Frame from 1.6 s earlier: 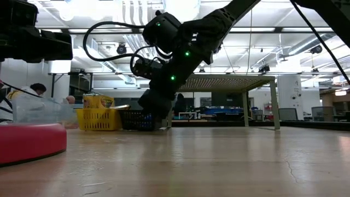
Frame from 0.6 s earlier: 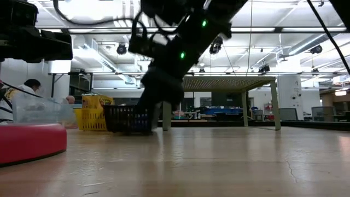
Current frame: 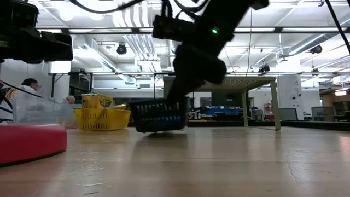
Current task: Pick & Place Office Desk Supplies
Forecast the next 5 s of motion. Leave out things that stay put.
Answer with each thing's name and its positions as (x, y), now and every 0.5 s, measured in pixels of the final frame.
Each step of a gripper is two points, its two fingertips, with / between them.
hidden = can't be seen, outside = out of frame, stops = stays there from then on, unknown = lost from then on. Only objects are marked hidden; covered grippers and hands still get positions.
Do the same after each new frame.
black plastic basket: (160, 115) (195, 97) (231, 78) (242, 67) (246, 57) (250, 48) (246, 58) (242, 68) stops
robot's right gripper: (169, 103)/(169, 102) (208, 87)/(208, 87) (251, 57)/(251, 57) (266, 33)/(266, 33) (268, 14)/(268, 14) (263, 33)/(262, 33) (251, 53)/(251, 53) (250, 62)/(250, 62) (248, 61)/(247, 60) (251, 59)/(249, 57) (257, 31)/(255, 34)

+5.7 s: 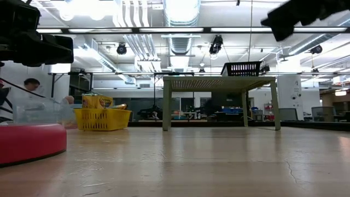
robot's left gripper: (70, 54)/(69, 54) (70, 54)/(69, 54) (70, 54)/(69, 54) (70, 55)/(69, 55) (70, 55)/(69, 55) (70, 55)/(69, 55) (70, 55)/(69, 55) (83, 49)/(82, 48) (98, 46)/(97, 46) (109, 70)/(108, 70) (105, 76)/(101, 78)
robot's right gripper: (266, 14)/(260, 21) (291, 25)/(283, 32) (299, 34)/(291, 39) (298, 39)/(290, 45) (298, 41)/(290, 44) stops

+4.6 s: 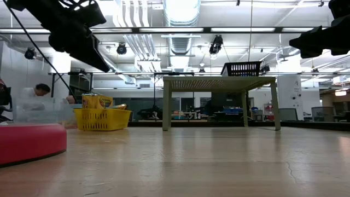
robot's left gripper: (110, 70)/(108, 71) (105, 79)/(100, 81) (105, 98)/(102, 98) (99, 112)/(94, 113) (101, 110)/(98, 112) (103, 114)/(102, 115) (108, 110)/(108, 110) (111, 105)/(111, 106) (112, 101)/(112, 101) (111, 108)/(111, 109) (112, 110)/(112, 111)

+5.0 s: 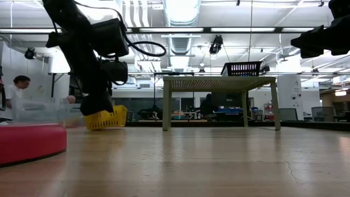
yellow plastic basket: (105, 117) (109, 111) (112, 105) (121, 89) (131, 74) (142, 62) (157, 61) (174, 63) (190, 65) (198, 66) (199, 68)
robot's left gripper: (112, 110)/(112, 111) (113, 109)/(113, 109) (121, 98)/(121, 98) (128, 82)/(127, 83) (133, 64)/(133, 65) (146, 47)/(146, 48) (166, 50)/(166, 51) (188, 50)/(188, 51) (201, 54)/(201, 54) (205, 58)/(205, 58) (203, 59)/(203, 61)

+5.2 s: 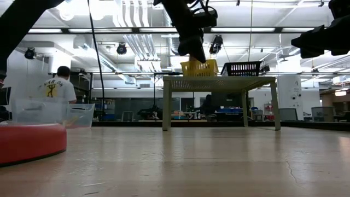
robot's left gripper: (203, 59)/(203, 61) (203, 56)/(202, 62) (189, 42)/(189, 46) (136, 54)/(138, 57) (92, 69)/(93, 71) (56, 74)/(55, 75) (42, 87)/(38, 92) (45, 85)/(44, 89) (51, 86)/(49, 90) (47, 99)/(46, 102) (39, 104)/(38, 107)

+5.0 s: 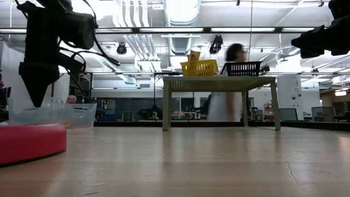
clear plastic bin: (51, 114) (46, 112) (56, 111) (69, 109) (94, 103) (108, 88) (123, 71) (140, 53) (150, 61) (156, 64) (160, 63)
robot's left gripper: (39, 104)/(38, 107) (54, 107)/(54, 107) (75, 103)/(75, 103) (85, 100)/(85, 100) (107, 98)/(107, 98) (119, 82)/(119, 82) (132, 63)/(132, 63) (143, 43)/(143, 43) (151, 55)/(151, 55) (158, 56)/(158, 56) (166, 52)/(166, 52)

